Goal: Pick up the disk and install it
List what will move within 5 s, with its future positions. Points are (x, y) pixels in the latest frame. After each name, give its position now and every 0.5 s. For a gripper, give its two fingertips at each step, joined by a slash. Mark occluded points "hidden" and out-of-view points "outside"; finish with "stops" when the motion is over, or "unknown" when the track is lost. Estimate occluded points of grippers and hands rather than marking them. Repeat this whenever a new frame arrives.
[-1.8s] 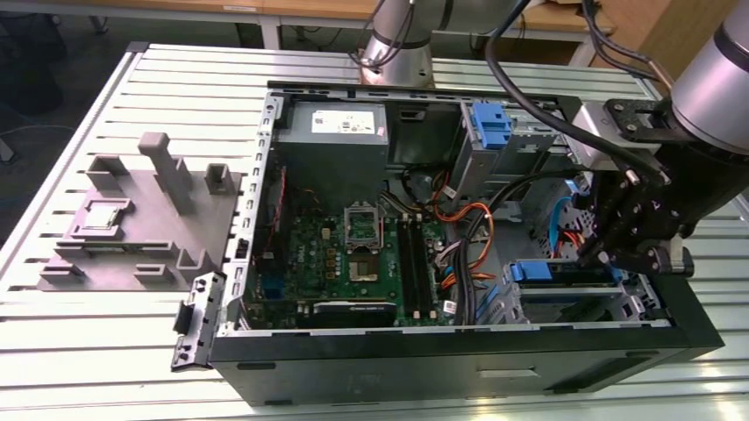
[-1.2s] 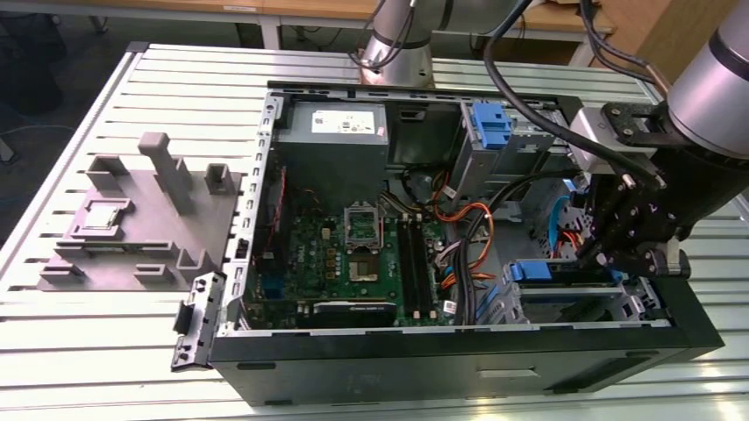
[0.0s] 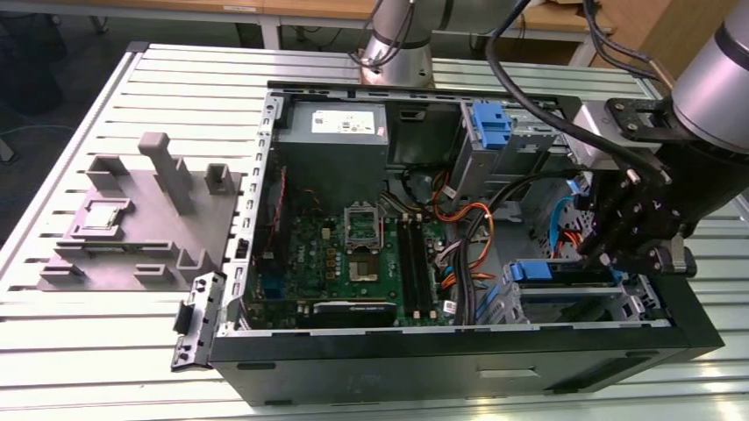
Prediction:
gripper: (590, 253)/(595, 265) (591, 251)/(596, 264) (594, 257)/(594, 257) (594, 257)/(594, 257) (595, 256)/(595, 257) (595, 256)/(595, 257) (599, 252)/(599, 252) (607, 239)/(607, 240) (602, 227)/(602, 227) (601, 216)/(601, 216) (600, 207)/(600, 208)

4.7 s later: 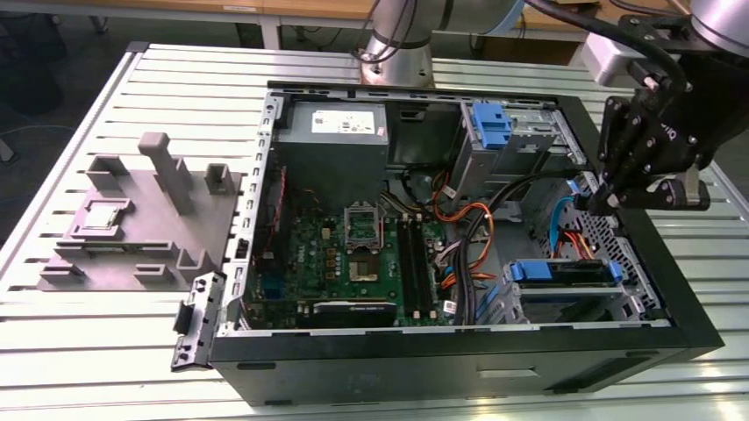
gripper: (600, 211)/(600, 211) (600, 207)/(600, 208) (600, 207)/(600, 208) (598, 204)/(598, 204) (598, 198)/(598, 198) (596, 196)/(596, 196) (594, 195)/(594, 195) (592, 196)/(593, 196) (591, 195)/(591, 195) stops

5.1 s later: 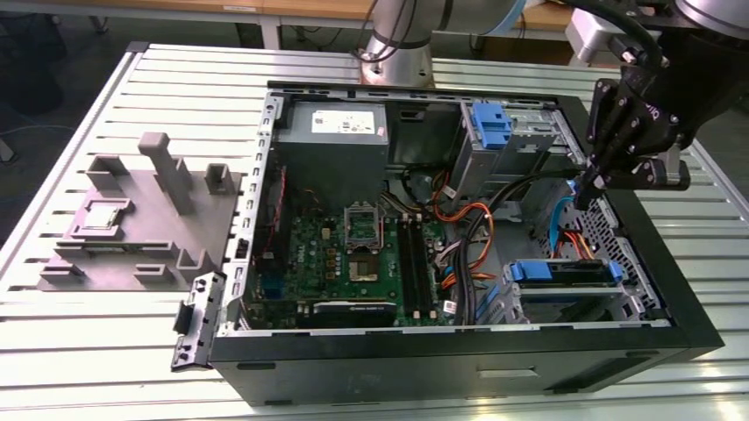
gripper: (587, 192)/(587, 193) (587, 191)/(591, 202) (585, 189)/(590, 200) (584, 188)/(589, 199) (582, 191)/(587, 202) (580, 197)/(584, 208) (580, 205)/(582, 210) (583, 212)/(583, 212) (585, 218)/(588, 224) (586, 223)/(589, 229) (584, 221)/(590, 232)

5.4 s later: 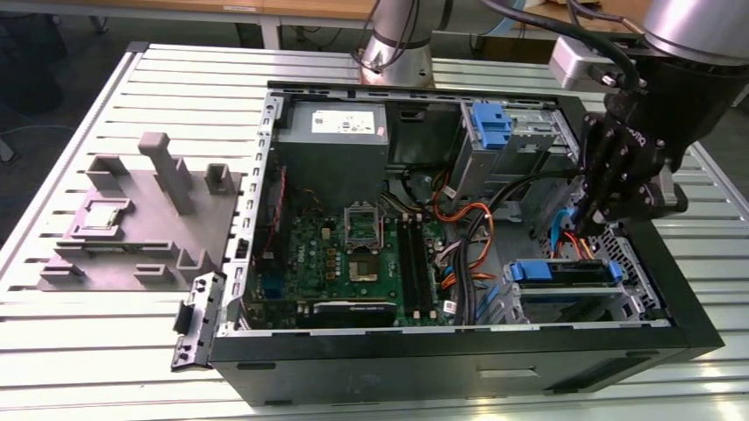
gripper: (584, 221)/(589, 233) (587, 228)/(589, 233) (585, 231)/(587, 236) (585, 233)/(587, 238) (581, 236)/(583, 241) (579, 238)/(581, 243) (579, 238)/(581, 243) (579, 238)/(581, 243) (579, 239)/(581, 243) (579, 241)/(581, 246) (579, 245)/(581, 250)

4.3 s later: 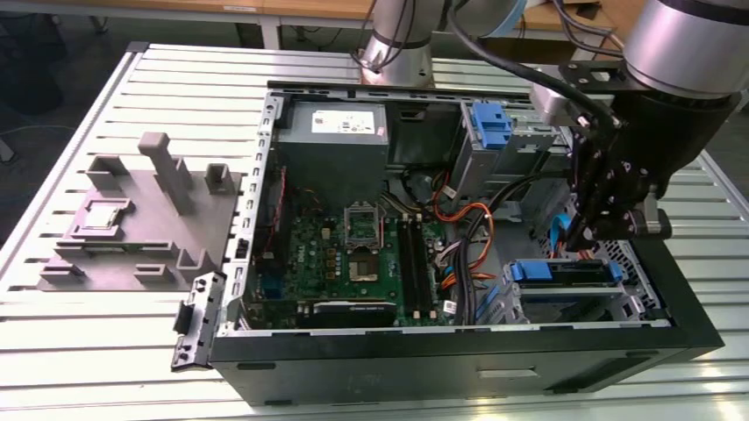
gripper: (579, 239)/(581, 244) (579, 244)/(581, 249) (579, 246)/(581, 251) (580, 250)/(582, 255) (581, 255)/(583, 261) stops

